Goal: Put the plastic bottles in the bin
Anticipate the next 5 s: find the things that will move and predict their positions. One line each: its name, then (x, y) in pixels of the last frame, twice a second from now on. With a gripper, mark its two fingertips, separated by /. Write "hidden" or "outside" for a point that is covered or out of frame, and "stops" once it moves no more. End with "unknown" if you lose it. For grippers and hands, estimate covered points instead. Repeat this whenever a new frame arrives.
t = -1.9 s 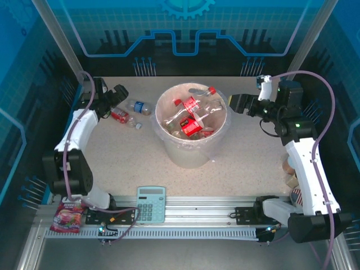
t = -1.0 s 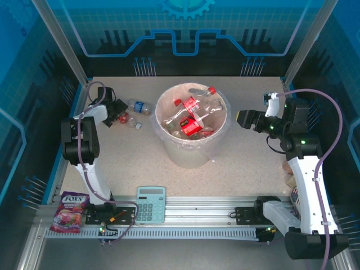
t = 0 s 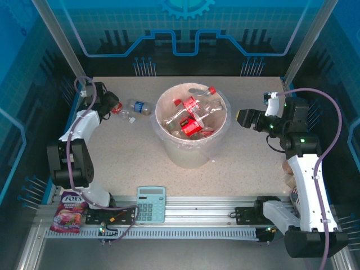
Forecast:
red and green label bottle with white cap: (115, 107) (118, 80) (143, 79) (163, 86) (172, 91) (179, 97) (179, 101) stops
clear cola bottle with red cap: (188, 107) (188, 107) (188, 107) (188, 108) (187, 108) (190, 110) (192, 114) (192, 116) (191, 115) stops
red paper cup: (192, 125) (192, 125) (192, 125) (192, 125) (192, 126) (193, 127) (197, 128) stops
robot's left gripper: (106, 106)/(113, 99) (116, 74)/(125, 72) (123, 65)/(133, 69) (171, 72)/(178, 77) (178, 78)/(185, 82) (179, 87)/(185, 92) (183, 96)/(191, 103) (181, 86)/(192, 95) (182, 90)/(191, 96) (180, 88)/(192, 95) (134, 67)/(153, 69)
robot's right gripper: (238, 114)/(251, 115) (238, 113)/(251, 115) (238, 112)/(251, 114) (238, 112)/(251, 114) (238, 113)/(251, 115) (237, 113)/(250, 114) (238, 108)/(250, 109) (232, 106)/(241, 105) (220, 104)/(227, 103) (218, 103)/(228, 102) (225, 98)/(237, 98)

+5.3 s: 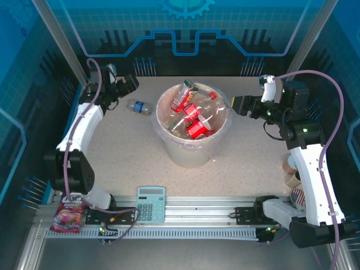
blue label bottle with blue cap: (140, 107) (140, 107) (141, 107) (144, 107) (141, 105) (131, 93) (150, 93) (167, 103) (170, 113) (172, 119) (172, 119)
robot's left gripper: (120, 90)/(135, 82) (129, 108)/(137, 94) (130, 108)/(137, 95) (137, 109)/(143, 100) (135, 111)/(141, 102) (121, 92)/(127, 83) (134, 74)/(140, 68) (170, 99)/(179, 95) (164, 101)/(179, 98) (157, 101)/(169, 100) (158, 101)/(170, 101)
robot's right gripper: (233, 100)/(246, 100) (238, 108)/(252, 109) (241, 110)/(255, 111) (242, 110)/(256, 112) (243, 110)/(256, 111) (242, 110)/(255, 111) (242, 107)/(255, 108) (242, 106)/(254, 108) (240, 105)/(252, 106) (229, 108)/(239, 108) (228, 107)/(239, 106)

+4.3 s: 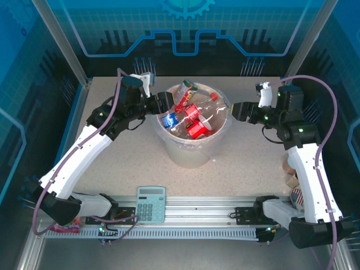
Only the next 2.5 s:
robot's left gripper: (158, 99)/(171, 98) (158, 101)/(169, 100) (154, 99)/(170, 100) (120, 105)/(142, 103) (110, 135)/(130, 131) (116, 128)/(135, 126)
robot's right gripper: (232, 107)/(244, 107) (226, 108)/(237, 108) (234, 104)/(245, 105) (242, 115)/(256, 117) (244, 132)/(264, 135) (237, 128)/(257, 128)

